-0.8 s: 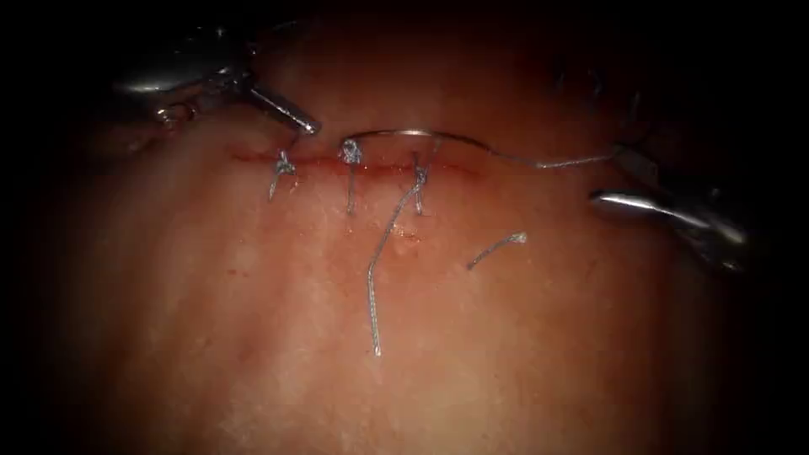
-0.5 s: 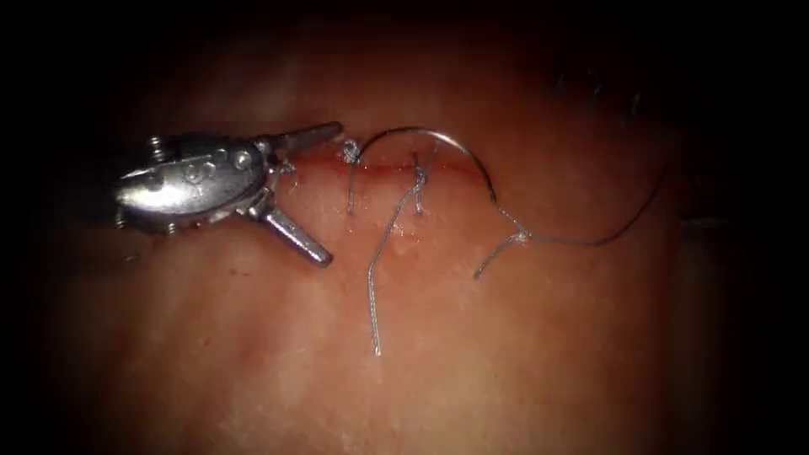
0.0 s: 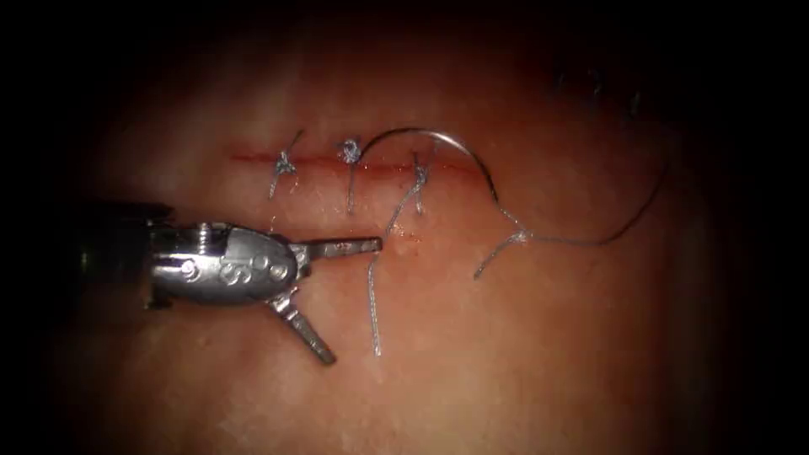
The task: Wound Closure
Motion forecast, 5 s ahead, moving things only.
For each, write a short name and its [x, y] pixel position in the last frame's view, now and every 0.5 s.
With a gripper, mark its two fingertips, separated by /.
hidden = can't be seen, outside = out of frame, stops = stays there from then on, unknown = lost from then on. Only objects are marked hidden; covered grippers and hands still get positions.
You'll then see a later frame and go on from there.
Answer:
grey suture thread tail: [375, 281] [374, 281] [363, 278] [345, 257] [346, 231] [362, 228] [375, 234] [376, 235] [373, 234] [358, 230] [343, 227]
left gripper: [380, 244]/[332, 361] [399, 279]/[351, 373] [396, 320]/[374, 360] [392, 309]/[387, 320] [396, 259]/[390, 273] [410, 251]/[404, 266] [425, 262]/[419, 277] [434, 266]/[427, 282] [440, 269]/[434, 286] [427, 267]/[420, 283] [413, 266]/[407, 281]
right gripper: outside [632, 120]/[597, 174] [621, 121]/[586, 174] [578, 121]/[540, 178] [482, 149]/[452, 221] [421, 170]/[398, 239] [386, 165]/[365, 231] [362, 157]/[347, 225] [340, 149]/[331, 221] [354, 151]/[339, 221] [369, 153]/[346, 220]

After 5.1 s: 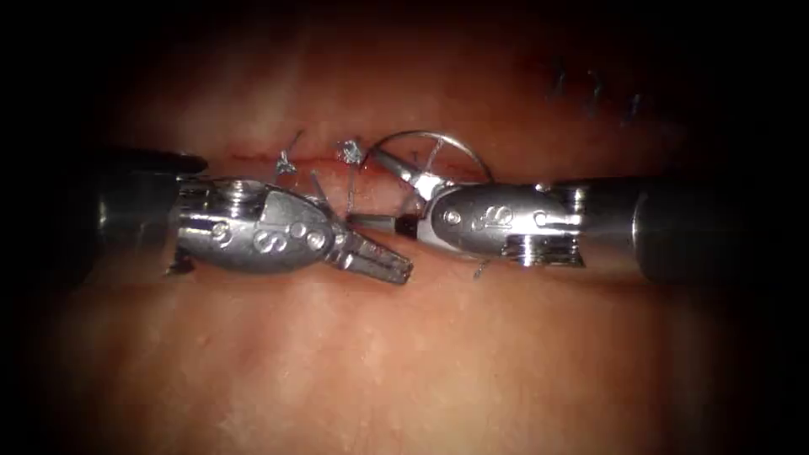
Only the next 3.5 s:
grey suture thread tail: [340, 226] [260, 227] [196, 230] [149, 227] [140, 226] stops
left gripper: [411, 265]/[404, 281] [324, 261]/[318, 277] [250, 224]/[239, 299] [133, 234]/[129, 334] [137, 198]/[133, 332] [228, 115]/[228, 248] [255, 115]/[258, 237] [255, 126]/[255, 244]
right gripper: [372, 153]/[348, 220] [438, 167]/[413, 236] [475, 165]/[449, 236] [484, 165]/[458, 236] [487, 166]/[460, 235] [525, 107]/[493, 186] [541, 113]/[509, 193] [524, 128]/[495, 209]

